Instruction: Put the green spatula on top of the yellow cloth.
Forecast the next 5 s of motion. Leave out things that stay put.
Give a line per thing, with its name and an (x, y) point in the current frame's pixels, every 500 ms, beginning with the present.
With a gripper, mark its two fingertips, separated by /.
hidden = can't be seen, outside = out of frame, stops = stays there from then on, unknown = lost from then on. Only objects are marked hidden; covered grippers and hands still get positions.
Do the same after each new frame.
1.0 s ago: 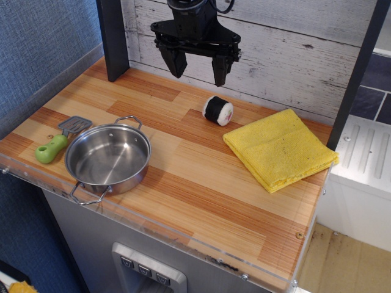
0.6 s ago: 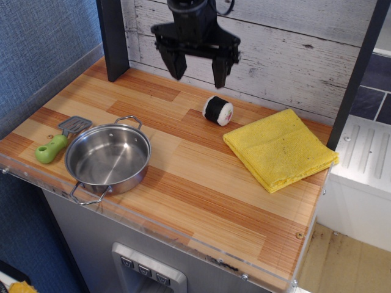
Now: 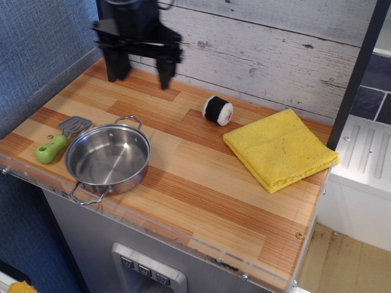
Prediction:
green-handled spatula: (62, 139) (62, 139) (62, 139) (62, 139) (62, 139) (60, 138) (52, 135) (59, 126) (79, 90) (163, 96) (247, 103)
black robot gripper: (121, 79)/(164, 89) (57, 98)/(100, 110) (12, 110)/(55, 124) (6, 138)/(48, 150) (12, 151)/(53, 164) (18, 150)/(55, 161) (26, 151)/(46, 157) (33, 143)/(54, 150) (53, 106)/(76, 113) (138, 114)/(159, 121) (222, 121)/(243, 129)

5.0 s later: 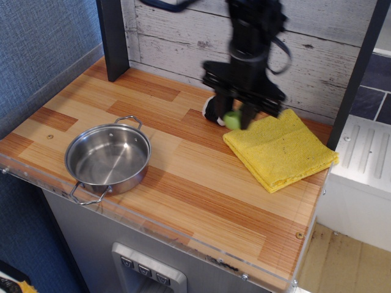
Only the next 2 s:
green-handled spatula: (247, 103) (259, 115) (271, 127) (266, 126) (266, 126)
black robot gripper: (222, 121)/(243, 129) (228, 128)/(258, 142) (235, 134)/(272, 155) (219, 111)/(258, 131) (204, 82)/(246, 100)

